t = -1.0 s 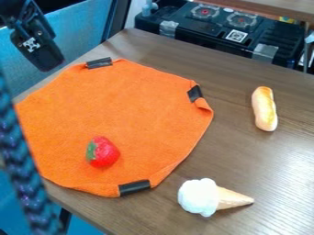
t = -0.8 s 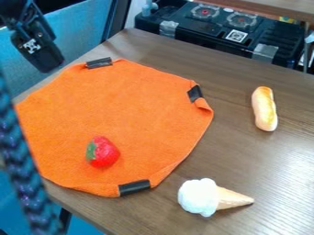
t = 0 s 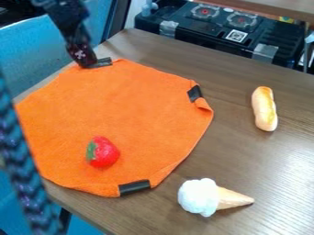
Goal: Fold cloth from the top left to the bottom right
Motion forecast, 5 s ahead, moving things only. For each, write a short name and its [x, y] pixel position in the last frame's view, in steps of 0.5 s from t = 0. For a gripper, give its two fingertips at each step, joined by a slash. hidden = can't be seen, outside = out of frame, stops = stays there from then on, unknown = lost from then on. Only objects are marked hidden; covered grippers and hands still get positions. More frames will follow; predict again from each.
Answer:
orange cloth with black tape tabs: [112, 126] [112, 126] [112, 126] [112, 126] [112, 126] [112, 125] [111, 125] [111, 118] [111, 118] [110, 124] [109, 130]
black robot gripper: [87, 67]/[93, 61] [91, 54]/[96, 49] [90, 51]/[95, 45] [97, 57]/[98, 51] [104, 63]/[101, 57] [104, 65]/[102, 60] [104, 68]/[103, 63] [103, 48]/[104, 43] [115, 47]/[118, 42] [124, 63]/[127, 58] [133, 79]/[136, 74]

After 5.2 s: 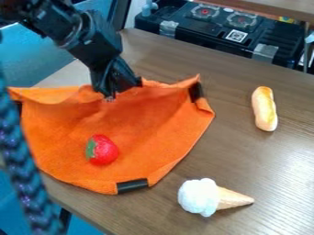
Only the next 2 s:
orange cloth with black tape tabs: [109, 132] [112, 135] [117, 141] [118, 147] [119, 147]
black robot gripper: [136, 86]/[140, 81] [138, 110]/[142, 105] [143, 132]/[146, 126] [147, 153]/[151, 147] [144, 173]/[147, 168]

